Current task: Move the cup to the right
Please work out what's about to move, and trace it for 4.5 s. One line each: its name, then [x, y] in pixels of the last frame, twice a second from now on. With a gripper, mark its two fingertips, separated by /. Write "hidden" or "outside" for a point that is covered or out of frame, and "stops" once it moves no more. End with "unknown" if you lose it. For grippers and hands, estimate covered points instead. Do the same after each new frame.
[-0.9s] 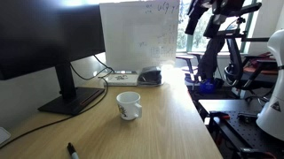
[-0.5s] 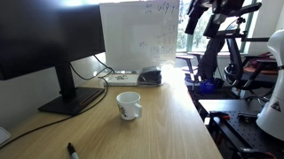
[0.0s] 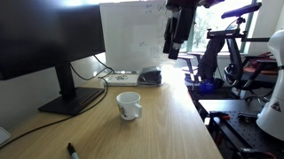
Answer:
white printed mug: [129, 106] [129, 106] [129, 106] [130, 105] [130, 104] [132, 101] [139, 91] [143, 87] stops
gripper: [166, 53]/[172, 58] [138, 82]/[135, 92] [131, 96]/[125, 109] [132, 108]/[128, 117] [129, 109]/[128, 111] [127, 103]/[127, 104] [134, 89]/[133, 90] [139, 88]/[138, 89] [139, 90]/[137, 91] [137, 82]/[130, 88]

